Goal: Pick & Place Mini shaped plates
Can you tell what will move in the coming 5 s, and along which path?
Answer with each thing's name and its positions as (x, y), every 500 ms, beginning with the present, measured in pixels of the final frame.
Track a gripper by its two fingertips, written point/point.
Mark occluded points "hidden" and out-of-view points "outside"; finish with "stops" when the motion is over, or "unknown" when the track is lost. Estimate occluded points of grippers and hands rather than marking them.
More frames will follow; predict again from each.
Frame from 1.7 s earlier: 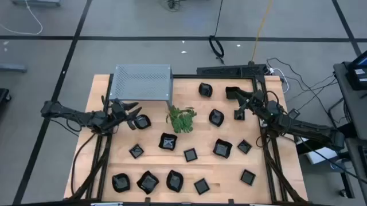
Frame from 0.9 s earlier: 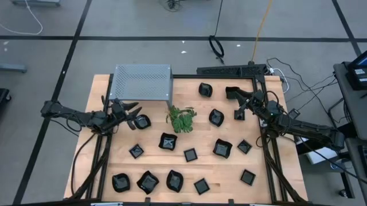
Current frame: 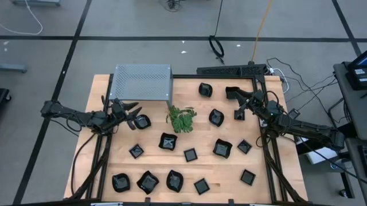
robot's left gripper: (140, 103)/(142, 108) (140, 103)/(142, 108) (140, 103)/(142, 108) (140, 103)/(142, 108) (140, 103)/(142, 108) (140, 103)/(142, 108) (139, 102)/(142, 107) (136, 98)/(138, 102) (137, 99)/(139, 104) (146, 105)/(148, 111) (161, 109)/(163, 114)

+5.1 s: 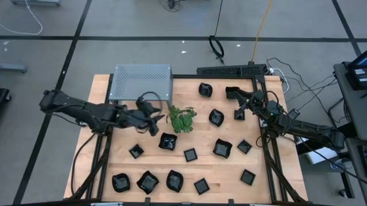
robot's left gripper: (163, 111)/(165, 116) (154, 131)/(156, 135) (145, 124)/(148, 128) (141, 123)/(144, 127) (142, 124)/(146, 129) (145, 126)/(149, 132) (145, 128)/(149, 134) (148, 130)/(150, 133) (159, 134)/(159, 134) (174, 125)/(174, 125) (178, 101)/(178, 101)

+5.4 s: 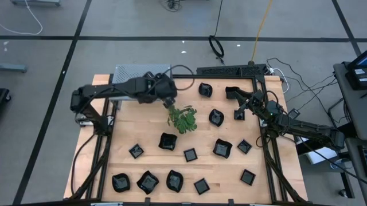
robot's left gripper: (163, 86)/(163, 86) (137, 78)/(137, 78) (129, 83)/(129, 83) (127, 80)/(129, 80) (133, 71)/(140, 74) (160, 78)/(163, 82) (173, 115)/(174, 120) (170, 151)/(168, 157) (172, 146)/(171, 151) stops

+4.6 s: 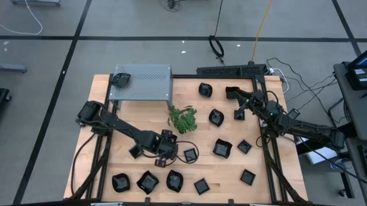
black wavy mini plate: (168, 141) (169, 139) (170, 137) (170, 127) (162, 89) (146, 81) (141, 78) stops
robot's left gripper: (171, 147)/(170, 152) (170, 146)/(170, 151) (170, 151)/(170, 152) (177, 136)/(177, 136) (170, 95)/(170, 96) (151, 86)/(151, 86) (145, 83)/(145, 83) (146, 82)/(146, 83) (148, 82)/(149, 85) (150, 78)/(153, 84) (175, 85)/(179, 92)

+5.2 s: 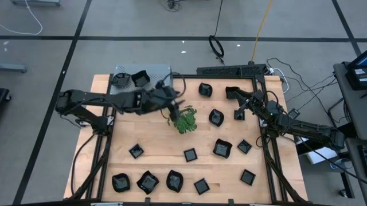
robot's left gripper: (182, 93)/(186, 101) (188, 121)/(192, 127) (159, 137)/(165, 142) (141, 149)/(147, 154) (137, 151)/(142, 156) (136, 151)/(140, 154) (140, 154)/(140, 154) (158, 146)/(158, 147) (177, 109)/(177, 110) (174, 90)/(174, 90) (166, 82)/(166, 82)

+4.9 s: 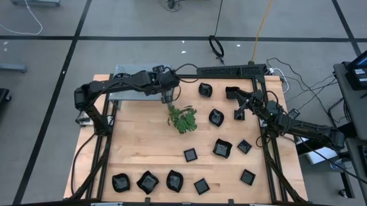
robot's left gripper: (168, 83)/(168, 83) (162, 80)/(162, 80) (161, 79)/(162, 82) (167, 76)/(169, 82) (178, 79)/(181, 83) (188, 88)/(191, 94) (190, 99)/(192, 105) (186, 97)/(187, 104) (179, 93)/(181, 100) stops
robot's right gripper: (235, 92)/(237, 90) (235, 92)/(237, 90) (235, 92)/(237, 90) (235, 92)/(237, 90) (235, 92)/(237, 90) (235, 92)/(237, 90) (235, 92)/(235, 91) (239, 88)/(239, 88) (228, 98)/(229, 96) (225, 133)/(225, 130) (222, 143)/(221, 140)

